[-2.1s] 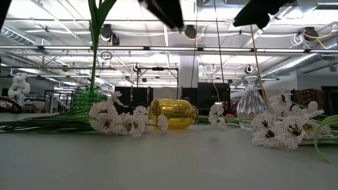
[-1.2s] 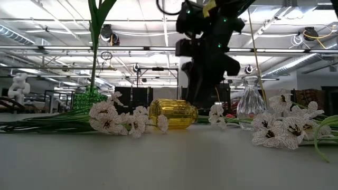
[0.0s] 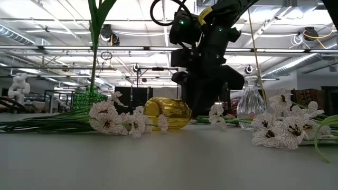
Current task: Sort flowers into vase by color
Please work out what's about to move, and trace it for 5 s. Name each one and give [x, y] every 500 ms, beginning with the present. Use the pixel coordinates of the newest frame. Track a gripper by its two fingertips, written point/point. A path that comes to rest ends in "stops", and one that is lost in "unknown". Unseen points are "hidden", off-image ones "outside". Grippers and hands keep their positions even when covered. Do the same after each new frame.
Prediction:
robot's left gripper: outside outside outside outside outside outside outside outside outside outside [125, 16]/outside
robot's right gripper: [192, 116]/[185, 114] [193, 117]/[188, 115] [201, 119]/[189, 116] [191, 114]/[181, 112] [189, 114]/[184, 113] [196, 112]/[192, 111] [207, 97]/[198, 98] [209, 43]/[203, 48] [217, 20]/[210, 28] [226, 18]/[217, 26] [252, 6]/[236, 16]

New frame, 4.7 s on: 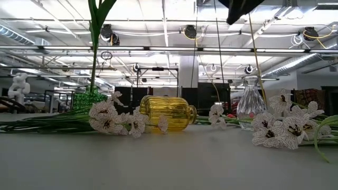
bunch of white flowers: [90, 120] [90, 120] [90, 120] [90, 120] [90, 120] [90, 120] [90, 120] [90, 121] [92, 121] [90, 116] [78, 112]
robot's left gripper: outside [115, 30]/[126, 16] [51, 54]/[39, 52] [60, 96]/[60, 104] [69, 102]/[71, 112] [59, 118]/[59, 125] [16, 98]/[4, 116] [42, 116]/[25, 138] [43, 136]/[42, 137] [16, 120]/[14, 122] outside
robot's right gripper: [242, 15]/[229, 24] [252, 5]/[236, 16] [252, 5]/[236, 16] [251, 4]/[236, 15] [252, 5]/[236, 16] [253, 6]/[237, 17] [256, 8]/[240, 19] [257, 8]/[240, 19] [256, 8]/[240, 19] [261, 5]/[243, 16] outside

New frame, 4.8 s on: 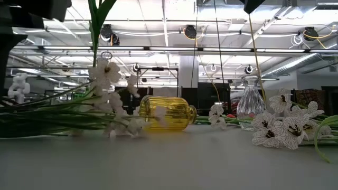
robot's left gripper: outside outside outside [192, 69]/[206, 79] [160, 50]/[177, 61] [84, 36]/[94, 44] [109, 73]/[126, 84] [147, 27]/[169, 23] outside outside outside
robot's right gripper: outside/[248, 12] outside [276, 23]/[260, 29] [298, 26]/[284, 32] [307, 23]/[293, 29] [307, 22]/[292, 29] [299, 12]/[284, 19] [229, 18]/[223, 21] [195, 76]/[185, 77] [179, 93]/[168, 95] [176, 109]/[164, 108]

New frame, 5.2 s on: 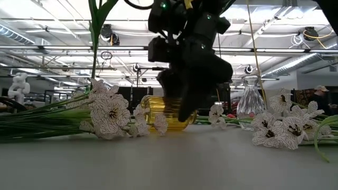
yellow glass vase: [167, 113] [168, 113] [180, 109] [194, 99] [192, 89] [189, 81] [185, 88] [189, 104] [185, 102] [182, 100] [175, 99]
red tulip: [227, 118] [227, 118] [227, 115] [227, 109] [226, 105] [226, 100] [226, 100] [226, 107] [225, 108] [223, 108] hidden
robot's left gripper: outside outside outside outside [91, 26]/[101, 23] [93, 23]/[104, 18] [94, 22]/[105, 17] [95, 22]/[106, 16] [96, 20]/[108, 13] [104, 9]/[118, 2] [99, 13]/[112, 5]
robot's right gripper: [179, 119]/[165, 115] [183, 124]/[170, 120] [198, 122]/[182, 118] [215, 107]/[197, 101] [207, 93]/[188, 83] [206, 86]/[185, 73] [201, 95]/[178, 83] [203, 99]/[181, 91] [197, 96]/[175, 88] [194, 95]/[172, 87] [186, 98]/[162, 85]

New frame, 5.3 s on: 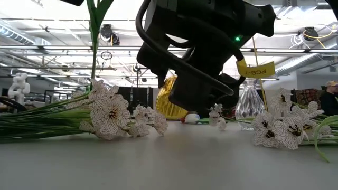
yellow glass vase: [173, 98] [164, 103] [155, 109] [148, 113] [160, 113] [166, 113] [173, 113] [178, 113] [183, 113] [183, 91] [181, 63]
red tulip: [186, 116] [187, 115] [188, 115] [189, 114] [190, 114] [193, 114] [195, 115] hidden hidden hidden [172, 102]
robot's left gripper: [83, 5]/outside [82, 5]/outside [78, 5]/outside [67, 7]/outside [46, 60]/[27, 76] [8, 50]/outside outside outside outside outside outside
robot's right gripper: [186, 99]/[162, 86] [189, 123]/[162, 105] [188, 106]/[163, 82] [157, 71]/[171, 80] [145, 57]/[176, 71] [149, 86]/[187, 99] [150, 90]/[188, 104] [156, 113]/[193, 120] [161, 116]/[188, 121] [158, 96]/[185, 103] [160, 53]/[186, 63]

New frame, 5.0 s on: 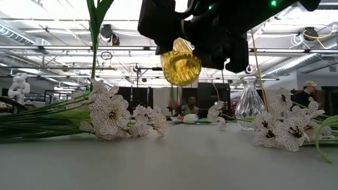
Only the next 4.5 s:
yellow glass vase: [181, 63] [173, 92] [179, 87] [177, 73] [172, 58] [174, 55] [176, 57] [178, 65] [186, 68] [189, 42]
red tulip: [172, 102] [161, 106] [158, 97] [152, 85] [128, 74] [100, 73] [100, 73] hidden hidden hidden
robot's left gripper: outside [19, 50]/outside [35, 45]/[18, 46] outside outside outside outside outside outside outside
robot's right gripper: [160, 53]/[186, 63] [154, 74]/[181, 83] [155, 69]/[184, 75] [148, 57]/[180, 62] [139, 43]/[170, 39] [139, 46]/[169, 37] [140, 62]/[165, 49] [152, 89]/[160, 67] [200, 95]/[185, 81] [185, 60]/[183, 56]

